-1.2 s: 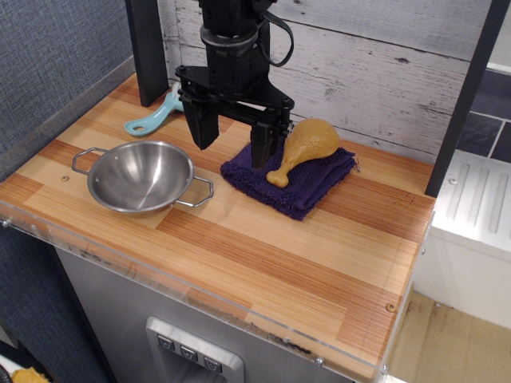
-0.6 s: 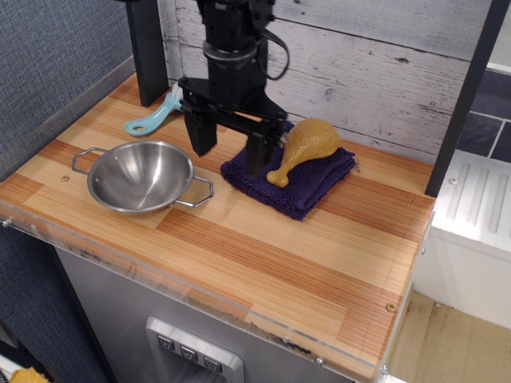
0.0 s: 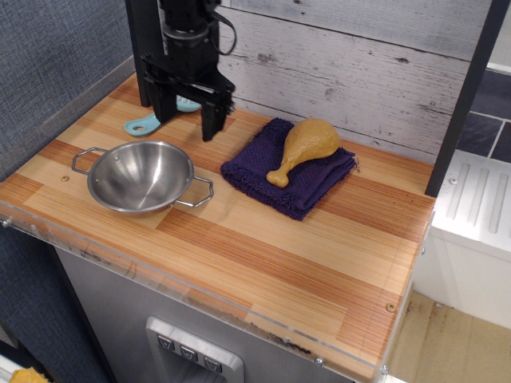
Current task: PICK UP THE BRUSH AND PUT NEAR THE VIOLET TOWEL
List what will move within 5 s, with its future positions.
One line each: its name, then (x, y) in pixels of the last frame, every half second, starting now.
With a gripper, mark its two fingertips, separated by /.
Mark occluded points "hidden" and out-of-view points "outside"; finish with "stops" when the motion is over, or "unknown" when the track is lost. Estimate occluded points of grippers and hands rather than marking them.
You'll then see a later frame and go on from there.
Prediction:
light blue brush: (164, 111) (164, 111) (165, 109) (166, 107) (167, 105) (169, 105) (175, 115) (180, 126) stops
black robot gripper: (164, 122)/(208, 140) (147, 118)/(189, 134) (146, 124)/(186, 140) (147, 125)/(183, 139) (148, 122)/(178, 133) (150, 123)/(163, 128) (155, 124)/(163, 128) (146, 114)/(154, 117) (125, 109)/(143, 114) (135, 121)/(165, 131) (164, 132)/(200, 145)

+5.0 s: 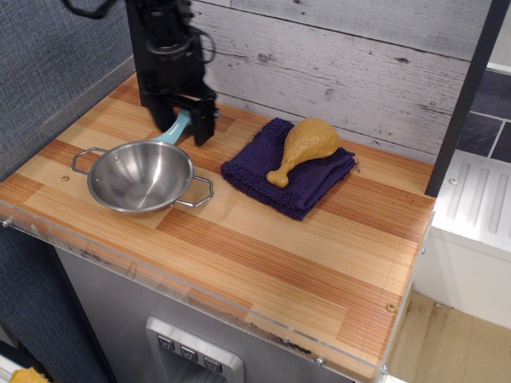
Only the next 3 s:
light blue brush: (180, 125) (179, 134) (141, 114) (125, 89) (171, 120) (236, 188) (275, 228)
steel bowl with handles: (141, 177) (141, 179) (139, 187) (137, 192) stops
black robot gripper: (164, 132)/(200, 145) (176, 133)/(210, 147) (141, 108)/(178, 121) (124, 81)/(169, 92) (165, 110)/(217, 120) (223, 178)/(280, 188) (257, 219)/(319, 228)

